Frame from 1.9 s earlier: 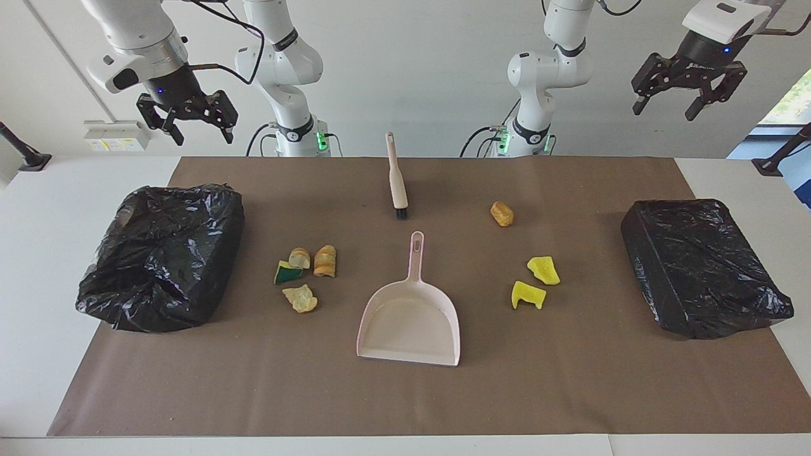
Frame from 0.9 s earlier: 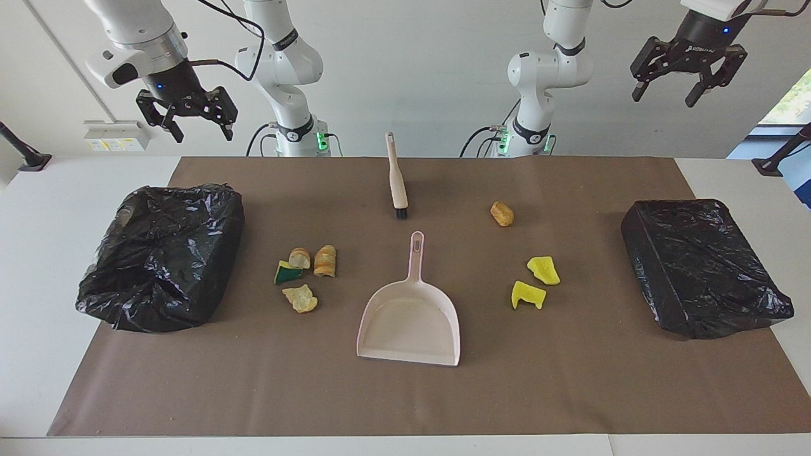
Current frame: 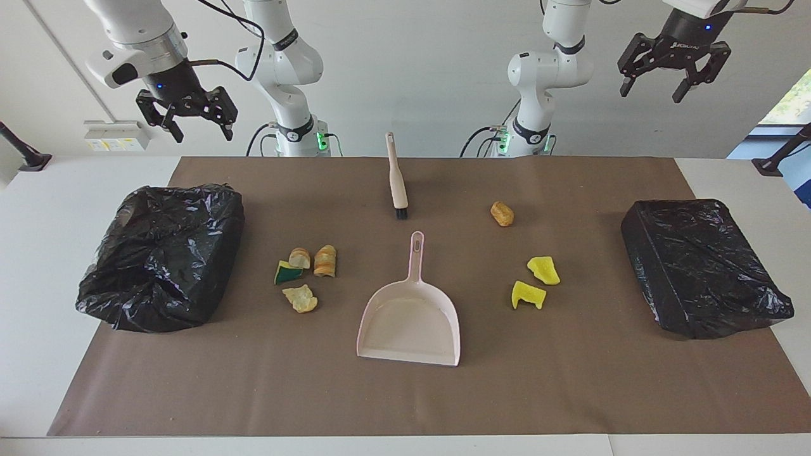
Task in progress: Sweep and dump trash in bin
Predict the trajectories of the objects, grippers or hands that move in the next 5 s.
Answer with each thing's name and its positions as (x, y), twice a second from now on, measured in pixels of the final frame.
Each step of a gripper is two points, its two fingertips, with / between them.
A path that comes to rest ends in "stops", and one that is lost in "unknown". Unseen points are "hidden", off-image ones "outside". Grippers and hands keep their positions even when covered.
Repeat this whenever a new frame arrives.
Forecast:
beige hand brush: (397, 179) (397, 179) (397, 179) (397, 179) (397, 179) (397, 179) (397, 179) (397, 179) hidden (430, 177) (474, 193)
robot's left gripper: (627, 94)/(676, 99) (623, 95)/(672, 100) (595, 98)/(643, 105) (517, 104)/(559, 113) (435, 129)/(470, 135) (393, 135)/(423, 142) (379, 144)/(407, 149) (380, 151)/(402, 153) (388, 153)/(397, 154) (417, 144)/(425, 144) (464, 153)/(473, 152)
robot's right gripper: (183, 140)/(229, 138) (181, 139)/(226, 138) (180, 139)/(225, 138) (180, 139)/(226, 138) (194, 148)/(237, 146) (226, 199)/(266, 194) (283, 239)/(322, 236) (326, 255)/(362, 254) (379, 260)/(415, 262) (392, 258)/(427, 259) (393, 257)/(426, 258)

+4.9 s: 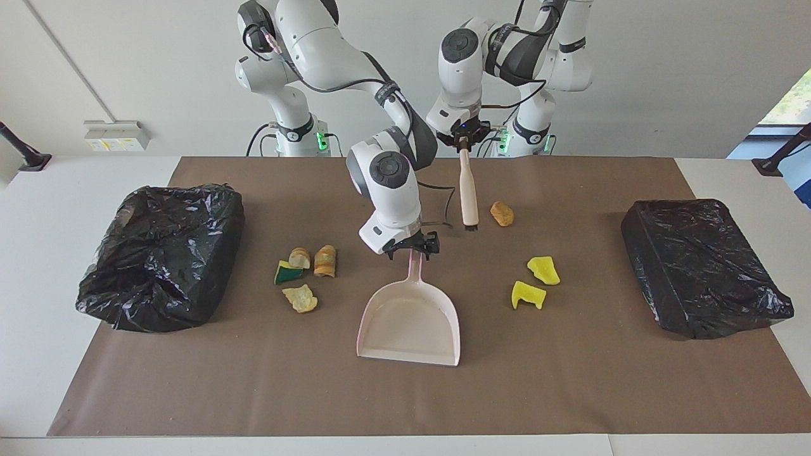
pink dustpan: (409, 315) (407, 315) (407, 319) (414, 272) (421, 231) (424, 231) (414, 227) (404, 226) stops
beige hand brush: (468, 190) (528, 220) (575, 249) (556, 257) (536, 263) (505, 253) (472, 236) (450, 220) (437, 203) (427, 193) (426, 204)
yellow sponge chunk: (544, 270) (544, 270) (544, 270) (532, 267) (519, 263) (490, 251) (460, 237) (439, 226) (426, 211) (415, 203) (414, 216)
notched yellow sponge piece: (528, 295) (528, 295) (528, 295) (521, 294) (510, 293) (477, 283) (449, 273) (433, 262) (421, 250) (413, 244) (419, 252)
robot's left gripper: (458, 151)/(468, 150) (508, 184)/(518, 181) (555, 211)/(565, 209) (552, 228)/(562, 228) (535, 226)/(545, 228) (513, 220)/(523, 223) (480, 203)/(489, 206) (457, 188)/(466, 191) (435, 169)/(443, 173) (439, 150)/(448, 154) (423, 166)/(433, 168)
robot's right gripper: (392, 257)/(426, 258) (402, 261)/(414, 261) (376, 266)/(388, 262) (355, 232)/(362, 223) (366, 221)/(370, 212) (374, 223)/(377, 214) (360, 218)/(363, 209) (350, 211)/(354, 202) (347, 207)/(352, 198) (352, 208)/(356, 200) (354, 215)/(358, 206)

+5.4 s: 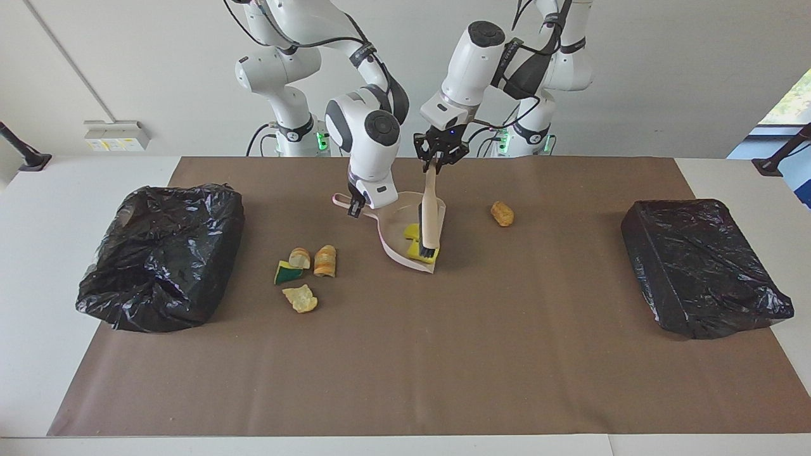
pink dustpan: (407, 228) (407, 228) (407, 228) (407, 228) (407, 228) (407, 228) (407, 228) (407, 228) (406, 228) (403, 227) (342, 224)
beige hand brush: (430, 210) (468, 218) (502, 205) (536, 188) (497, 200) (477, 216) (454, 218) (444, 217) (443, 218) (456, 220) (460, 216)
yellow sponge chunk: (417, 233) (417, 233) (417, 233) (418, 233) (418, 232) (418, 232) (414, 230) (404, 226) (397, 223) (394, 222) (335, 217)
notched yellow sponge piece: (422, 252) (421, 253) (421, 253) (422, 252) (422, 251) (422, 251) (417, 249) (404, 244) (395, 241) (392, 242) (325, 238)
brown bread nugget: (502, 214) (502, 214) (502, 214) (502, 214) (492, 220) (463, 243) (439, 244) (425, 242) (416, 241) (414, 241) (354, 238)
robot's left gripper: (425, 171)/(435, 173) (455, 177)/(465, 177) (505, 176)/(514, 174) (507, 159)/(514, 154) (466, 175)/(473, 170) (453, 187)/(461, 184) (445, 183)/(454, 184) (426, 175)/(435, 178) (449, 186)/(458, 188) (456, 184)/(465, 186) (455, 179)/(465, 179)
robot's right gripper: (354, 215)/(358, 206) (353, 215)/(356, 206) (353, 215)/(357, 206) (353, 215)/(357, 206) (354, 214)/(358, 205) (354, 214)/(358, 205) (354, 214)/(357, 205) (354, 214)/(357, 205) (354, 214)/(357, 205) (350, 213)/(354, 204) (279, 205)/(286, 195)

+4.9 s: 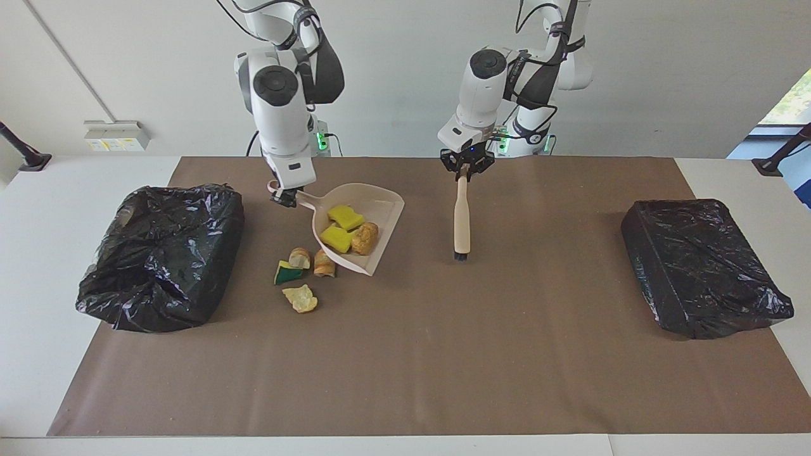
pink dustpan: (352, 224) (251, 221) (149, 217) (136, 214) (119, 204) (103, 188) (104, 185) (112, 180) (164, 179) (271, 225) (354, 275)
beige hand brush: (461, 217) (439, 195) (415, 171) stops
yellow sponge chunk: (346, 218) (245, 212) (144, 207) (154, 208) (176, 211) stops
notched yellow sponge piece: (337, 238) (233, 234) (130, 229) (144, 232) (155, 228) (145, 211) (160, 221) (175, 243) stops
brown bread nugget: (365, 238) (264, 233) (164, 228) (182, 226) (204, 227) stops
robot's left gripper: (457, 180)/(466, 180) (420, 155)/(429, 154) (408, 140)/(416, 140) (410, 142)/(418, 142) (412, 147)/(421, 148) (415, 157)/(444, 162) (457, 153)/(497, 160) (504, 159)/(548, 167) (531, 162)/(576, 168) (583, 149)/(630, 155) (599, 145)/(648, 153)
robot's right gripper: (292, 205)/(298, 196) (167, 197)/(177, 187) (76, 192)/(85, 183) (57, 207)/(60, 195) (46, 211)/(45, 197) (10, 161)/(9, 146) (28, 178)/(26, 164) (13, 157)/(15, 144) (78, 135)/(89, 126) (220, 172)/(234, 167) (335, 223)/(347, 221)

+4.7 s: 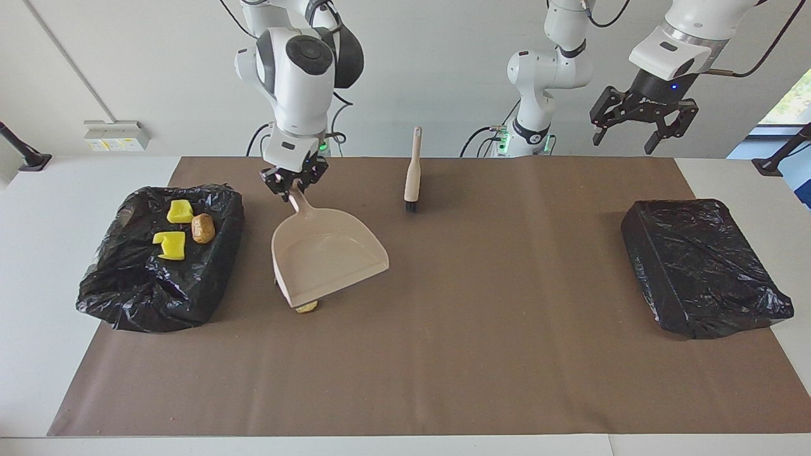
pink dustpan: (322, 251) (381, 295) (405, 306) (419, 311) stops
beige hand brush: (413, 174) (413, 174) hidden hidden hidden (413, 174) (413, 174) (413, 174) (412, 174) (396, 182) (349, 200)
robot's left gripper: (598, 143)/(647, 151) (600, 146)/(649, 153) (603, 146)/(652, 153) (601, 146)/(650, 153) (602, 145)/(651, 153) (585, 154)/(635, 163) (520, 211)/(565, 224) (460, 240)/(501, 253) (420, 256)/(457, 264) (416, 264)/(445, 269) (427, 269)/(439, 271)
robot's right gripper: (282, 197)/(295, 194) (369, 237)/(382, 237) (422, 257)/(434, 258) (419, 256)/(433, 256) (406, 222)/(441, 223) (406, 162)/(439, 162) (394, 140)/(423, 140) (397, 140)/(425, 140) (406, 146)/(419, 147) (399, 151)/(407, 151) (351, 167)/(360, 167)

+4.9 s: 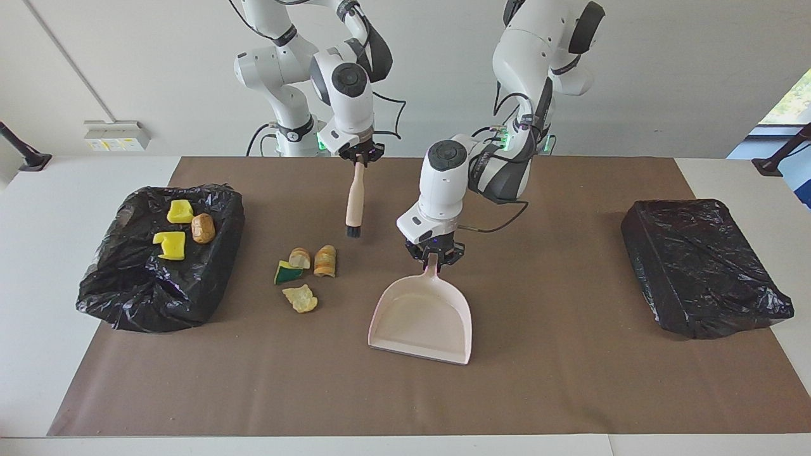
pink dustpan: (422, 313) (421, 307) (431, 291) (429, 275) (426, 261) stops
beige hand brush: (356, 198) (292, 224) (274, 239) (306, 237) (345, 231) (372, 230) (373, 232) (314, 240) (275, 268) (309, 269) (365, 248)
green and yellow sponge piece: (288, 272) (288, 272) (290, 271) (324, 265) (365, 262) (394, 265) (411, 268) (408, 270) (408, 270) (415, 270) (431, 267)
small bread end: (299, 258) (299, 258) (300, 258) (328, 249) (364, 247) (392, 248) (410, 248) (408, 248) (408, 249) (411, 249) (419, 249)
golden bread roll piece: (324, 261) (324, 261) (324, 261) (351, 251) (378, 237) (399, 234) (414, 234) stops
pale bread scrap: (300, 298) (300, 298) (300, 298) (300, 298) (300, 298) (300, 298) (300, 298) (301, 298) (302, 298) (325, 292) (385, 273)
robot's left gripper: (426, 268)/(438, 270) (436, 264)/(447, 269) (467, 252)/(475, 260) (476, 252)/(481, 261) (464, 240)/(467, 249) stops
robot's right gripper: (357, 164)/(365, 165) (296, 187)/(305, 188) (255, 206)/(265, 206) (299, 199)/(308, 198) (348, 194)/(357, 193) (372, 196)/(380, 195) (378, 190)/(386, 188) (299, 197)/(308, 195) (252, 235)/(262, 233) (293, 239)/(302, 236) (366, 213)/(373, 210)

